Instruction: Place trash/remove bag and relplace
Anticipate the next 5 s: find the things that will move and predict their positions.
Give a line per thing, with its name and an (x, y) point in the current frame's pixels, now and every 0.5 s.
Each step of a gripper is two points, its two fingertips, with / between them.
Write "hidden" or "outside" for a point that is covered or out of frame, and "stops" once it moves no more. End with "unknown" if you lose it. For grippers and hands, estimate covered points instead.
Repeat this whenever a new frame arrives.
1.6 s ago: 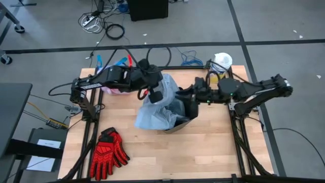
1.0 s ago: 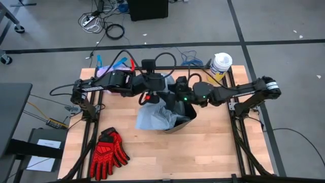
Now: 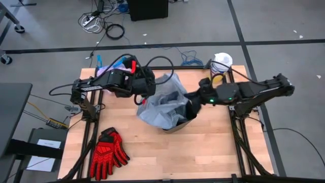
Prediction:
light blue trash bag: (162, 102) (169, 104) (176, 106) (177, 107) (178, 107) (178, 108) (179, 109) stops
robot's left gripper: (146, 70)/(146, 71) (153, 78)/(153, 79) (148, 84)/(149, 85) (156, 87)/(158, 88) (150, 85)/(159, 92) (150, 93)/(150, 93) (153, 107)/(153, 108) (154, 116)/(154, 116) (156, 110)/(156, 110) stops
robot's right gripper: (183, 94)/(183, 94) (196, 102)/(196, 102) (201, 104)/(201, 104) (204, 106)/(204, 106) (205, 107)/(205, 107) (205, 101)/(205, 101) (204, 94)/(204, 94) (202, 99)/(202, 99) (203, 103)/(203, 103) (203, 98)/(202, 89) (191, 100)/(189, 90)

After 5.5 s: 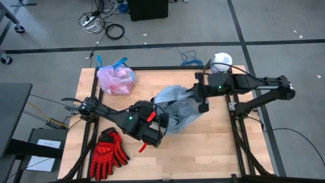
small dark trash bin: (174, 110) (174, 110) (174, 110) (174, 110) (174, 110) (174, 110) (174, 110) (175, 111) (179, 114) (180, 115) (182, 115)
robot's left gripper: (156, 107)/(156, 107) (154, 104)/(154, 104) (155, 102)/(155, 102) (162, 106)/(162, 106) (152, 94)/(152, 94) (143, 105)/(143, 105) (142, 100)/(142, 100) (152, 108)/(153, 108) (155, 113)/(155, 113) (161, 115)/(161, 115) (159, 117)/(162, 119)
robot's right gripper: (186, 96)/(185, 92) (187, 89)/(187, 89) (188, 91)/(188, 91) (193, 88)/(193, 88) (192, 90)/(192, 90) (191, 90)/(191, 90) (183, 82)/(183, 82) (186, 90)/(186, 90) (188, 98)/(188, 98) (190, 106)/(190, 106) (196, 96)/(196, 91)

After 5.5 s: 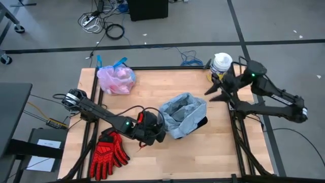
light blue trash bag: (182, 115) (181, 115) (181, 115) (185, 117) (189, 119) (187, 113) (185, 108) (184, 105) (186, 105) stops
small dark trash bin: (183, 116) (183, 116) (184, 116) (185, 118) (189, 119) (187, 113) (185, 108) (184, 105) stops
robot's left gripper: (160, 121)/(163, 123) (160, 124)/(163, 126) (159, 125)/(162, 127) (170, 131)/(171, 132) (174, 132)/(175, 133) (175, 137)/(176, 138) (176, 128)/(176, 129) (181, 125)/(182, 127) stops
robot's right gripper: (209, 98)/(205, 93) (194, 112)/(189, 107) (188, 117)/(186, 115) (203, 121)/(203, 121) (212, 133)/(212, 133) (212, 139)/(212, 139) (200, 119)/(200, 118) (201, 104)/(201, 104) (206, 107)/(206, 107) (204, 105)/(204, 105) (206, 109)/(206, 109)

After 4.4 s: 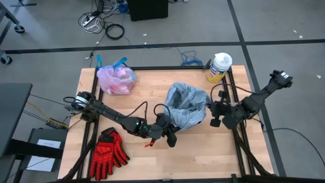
robot's left gripper: (180, 126)/(181, 128) (179, 126)/(180, 127) (181, 127)/(181, 128) (180, 123)/(181, 124) (180, 120)/(180, 122) (178, 124)/(178, 125) (178, 121)/(178, 122) (178, 120)/(179, 122) (175, 118)/(176, 120) (168, 116)/(169, 117) (166, 116)/(167, 117)
robot's right gripper: (205, 106)/(205, 106) (206, 108)/(206, 108) (208, 111)/(208, 107) (214, 114)/(213, 110) (205, 121)/(203, 114) (202, 119)/(201, 110) (201, 115)/(201, 115) (211, 116)/(211, 116) (207, 117)/(207, 117) (203, 118)/(203, 118) (206, 121)/(206, 118)

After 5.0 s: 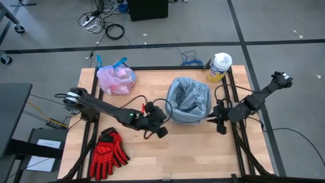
robot's left gripper: (166, 116)/(167, 117) (155, 98)/(156, 99) (159, 87)/(160, 88) (168, 88)/(168, 89) (172, 95)/(172, 96) (164, 105)/(165, 106) (160, 107)/(161, 108) (167, 113)/(168, 114) (172, 119)/(172, 119) (170, 116)/(170, 117) (170, 115)/(170, 116)
robot's right gripper: (206, 121)/(206, 118) (211, 103)/(212, 100) (214, 93)/(215, 91) (209, 97)/(210, 96) (203, 100)/(203, 100) (200, 109)/(200, 109) (207, 117)/(207, 117) (209, 109)/(209, 109) (203, 113)/(203, 113) (207, 114)/(207, 114) (210, 116)/(210, 116)

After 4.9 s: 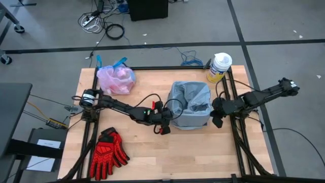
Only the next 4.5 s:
robot's left gripper: (169, 115)/(170, 116) (169, 114)/(169, 114) (160, 97)/(160, 97) (156, 96)/(156, 96) (154, 97)/(154, 97) (153, 95)/(153, 95) (153, 94)/(153, 94) (156, 92)/(156, 92) (159, 89)/(160, 89) (167, 98)/(167, 98)
robot's right gripper: (207, 115)/(207, 115) (212, 117)/(212, 117) (208, 111)/(208, 111) (213, 109)/(213, 109) (205, 124)/(205, 124) (204, 133)/(204, 133) (207, 127)/(207, 127) (218, 114)/(218, 114) (218, 92)/(218, 92) (212, 96)/(212, 96)

